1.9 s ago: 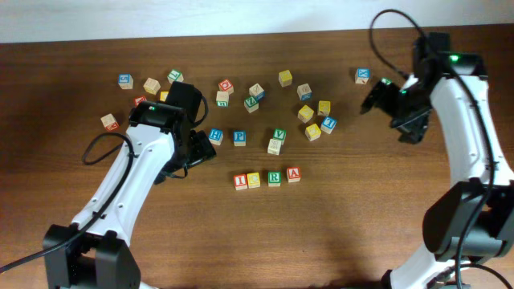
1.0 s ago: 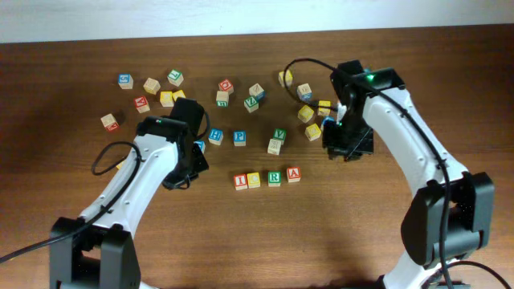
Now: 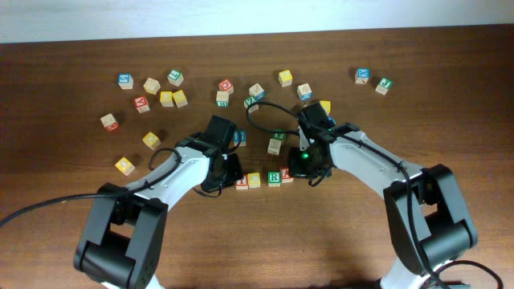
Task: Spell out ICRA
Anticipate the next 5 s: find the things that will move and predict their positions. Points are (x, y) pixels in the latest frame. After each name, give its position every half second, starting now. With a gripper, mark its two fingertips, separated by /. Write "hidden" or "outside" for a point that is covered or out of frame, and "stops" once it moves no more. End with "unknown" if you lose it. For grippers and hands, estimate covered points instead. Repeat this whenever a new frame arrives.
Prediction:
robot's left gripper: (232, 181)/(232, 181) (240, 180)/(240, 180) (239, 182)/(239, 182) (198, 167)/(198, 167) (184, 176)/(184, 176) (167, 180)/(167, 180) (170, 180)/(170, 180) (182, 180)/(182, 180) stops
robot's right gripper: (295, 173)/(295, 173) (291, 177)/(291, 177) (291, 177)/(292, 177) (297, 159)/(298, 159) (255, 164)/(256, 164) (257, 172)/(257, 172) (267, 162)/(267, 162) (269, 172)/(269, 172) (275, 167)/(275, 167) (288, 160)/(288, 160) (288, 168)/(290, 169)

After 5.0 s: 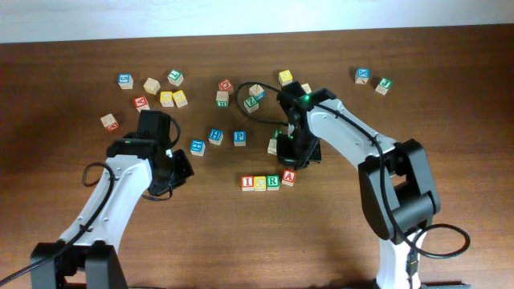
robot's left gripper: (182, 180)/(182, 180) (182, 180)/(182, 180) (182, 180)/(182, 180) (182, 180)/(182, 180) (182, 180)/(182, 180) (182, 180)/(182, 180) (184, 180)/(184, 180) (229, 158)/(229, 158) (247, 170)/(247, 170) (247, 171)/(247, 171) (226, 170)/(226, 170)
robot's right gripper: (288, 168)/(290, 169) (282, 173)/(283, 173) (282, 161)/(283, 161) (301, 182)/(303, 182) (293, 179)/(295, 179) (293, 179)/(295, 179) (293, 178)/(295, 179) (299, 176)/(304, 176) (308, 170)/(313, 170) stops

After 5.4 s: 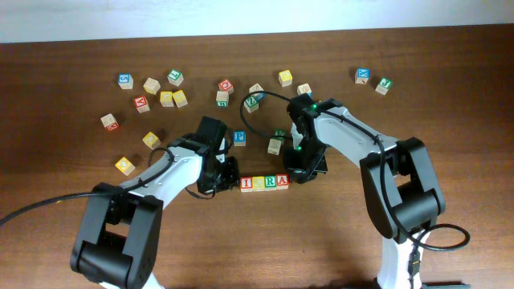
robot's left gripper: (233, 185)/(233, 185) (238, 187)/(238, 187) (210, 184)/(210, 184) (178, 177)/(216, 164) (178, 177)/(216, 164) (178, 177)/(216, 164) (178, 177)/(216, 164) (178, 177)/(216, 164) (178, 177)/(216, 164) (178, 177)/(216, 164) (180, 147)/(219, 146)
robot's right gripper: (290, 182)/(295, 182) (289, 182)/(294, 182) (306, 180)/(313, 181) (325, 202)/(369, 198) (346, 211)/(392, 205) (358, 183)/(400, 183) (351, 178)/(390, 172) (351, 175)/(392, 168) (354, 176)/(395, 171) stops

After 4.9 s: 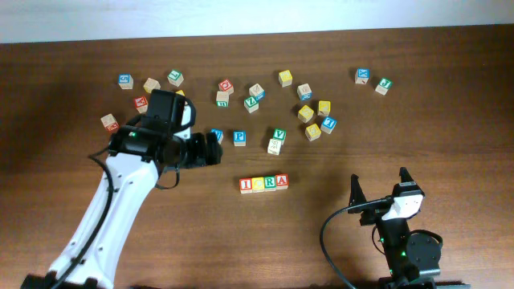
robot's left gripper: (179, 161)/(217, 153) (143, 186)/(184, 181) (151, 194)/(193, 204) (147, 184)/(190, 192) (136, 181)/(180, 184) (122, 186)/(165, 181) stops

